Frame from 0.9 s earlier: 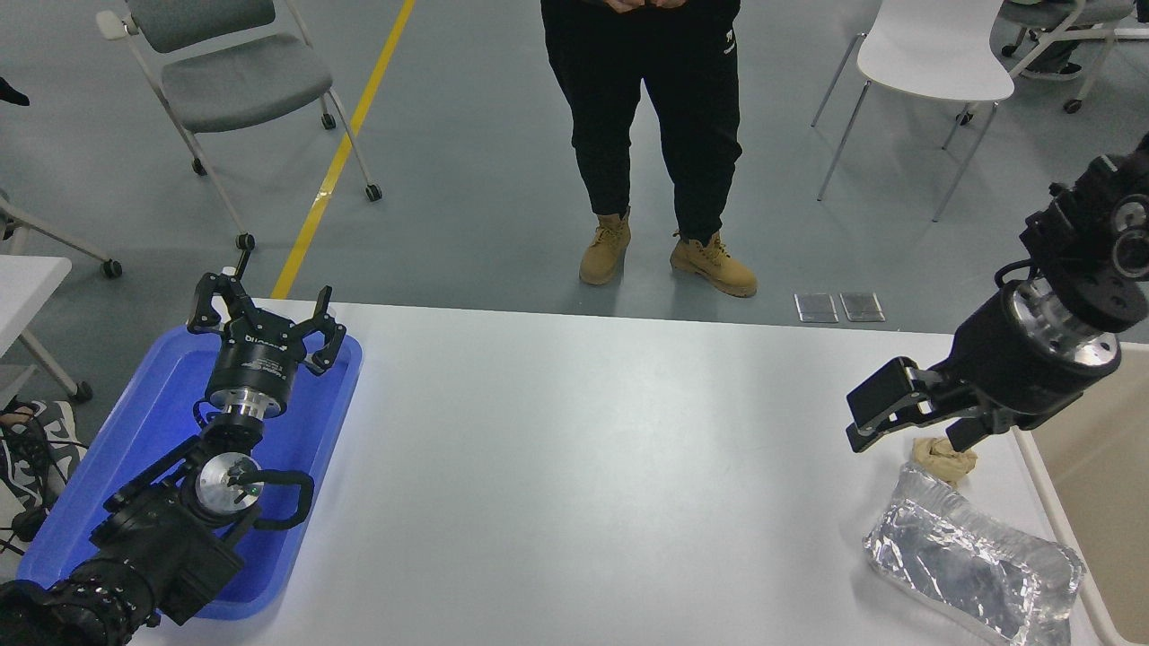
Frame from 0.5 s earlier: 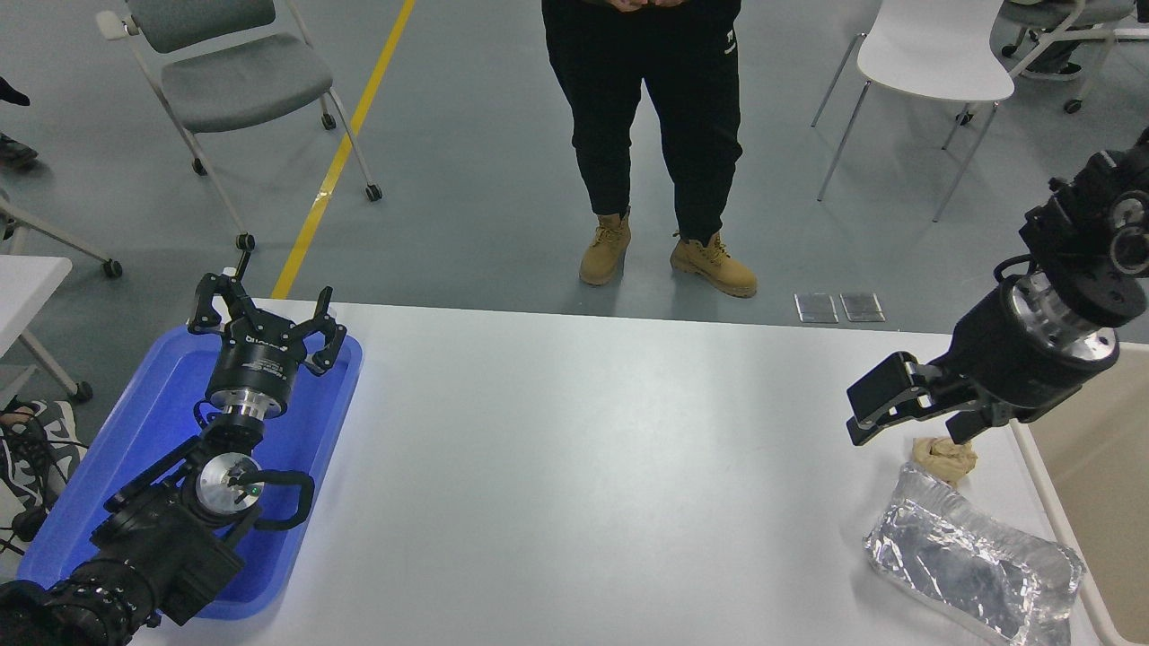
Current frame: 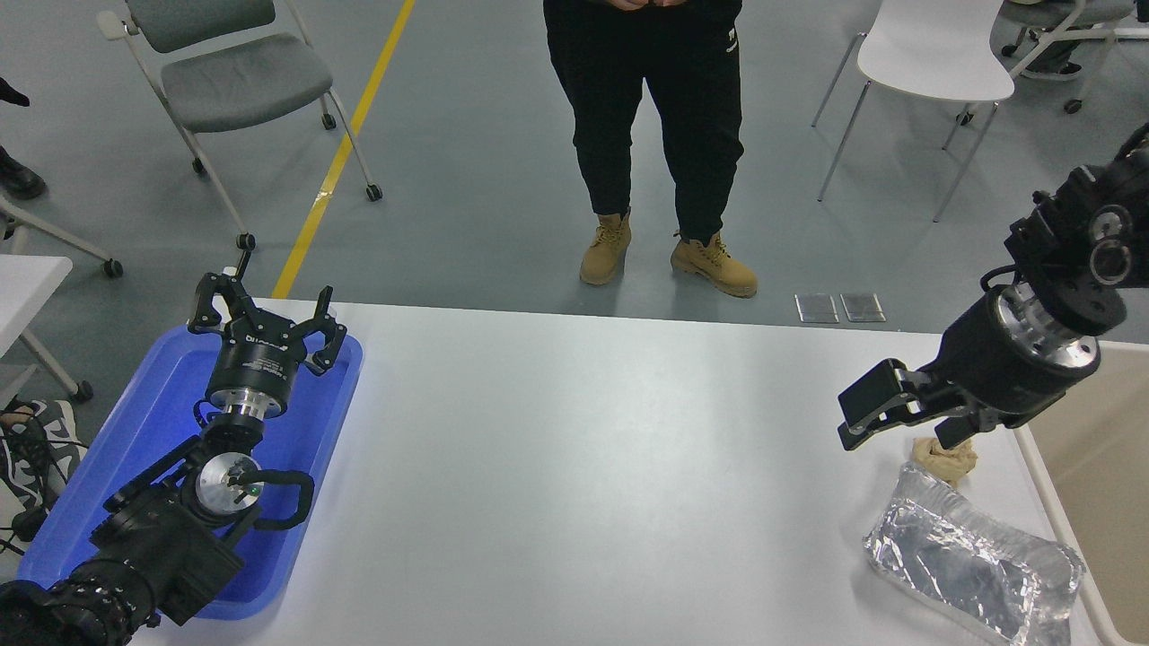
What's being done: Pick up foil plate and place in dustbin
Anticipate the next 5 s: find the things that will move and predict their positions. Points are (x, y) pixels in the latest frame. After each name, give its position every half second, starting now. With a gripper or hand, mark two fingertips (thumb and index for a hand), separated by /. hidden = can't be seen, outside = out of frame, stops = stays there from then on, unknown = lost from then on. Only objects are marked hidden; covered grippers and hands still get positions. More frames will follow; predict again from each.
crumpled foil plate: (973, 558) (973, 558) (973, 558) (973, 558) (973, 558) (973, 558) (975, 559) (983, 554) (1004, 512) (1032, 418) (1041, 364)
orange and blue cube: hidden hidden hidden (770, 52) (766, 79) (627, 74) hidden hidden (411, 14) hidden hidden
human hand on the left: (637, 0)/(636, 7) (639, 0)/(636, 7) (641, 0)/(637, 7) (581, 44)/(569, 57) outside outside outside outside outside outside outside
human hand on the right: (653, 0)/(661, 4) (654, 0)/(661, 4) (655, 0)/(662, 5) (741, 34)/(759, 48) (757, 74)/(773, 92) (625, 61)/(634, 88) outside outside (391, 20)/(404, 30) outside outside
robot's right gripper: (855, 442)/(945, 441) (896, 453)/(984, 447) (995, 482)/(1085, 481) (1068, 573)/outside (1070, 602)/outside (1045, 603)/(1111, 618) (1054, 612)/(1054, 612) (1050, 600)/(1050, 600) (1091, 527)/(1091, 527) (1125, 406)/(1125, 406) (1136, 357)/(1136, 357)

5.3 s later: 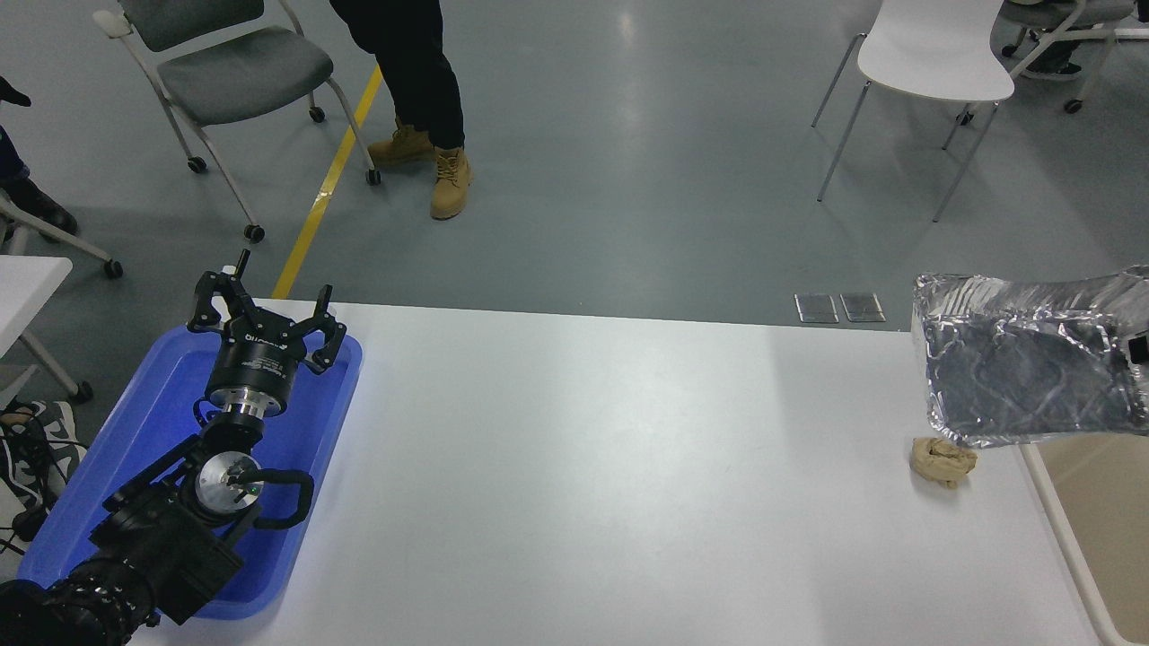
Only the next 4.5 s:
crumpled foil plate: (1047, 357) (1024, 389) (1015, 382) (1103, 386) (1147, 396) (1147, 423) (1137, 495) (1095, 599) hidden hidden
robot's right gripper: (1142, 354)/(1142, 354) (1118, 384)/(1118, 384) (1126, 387)/(1126, 387) outside outside outside outside outside (1078, 344)/outside (916, 340)/(1003, 342)

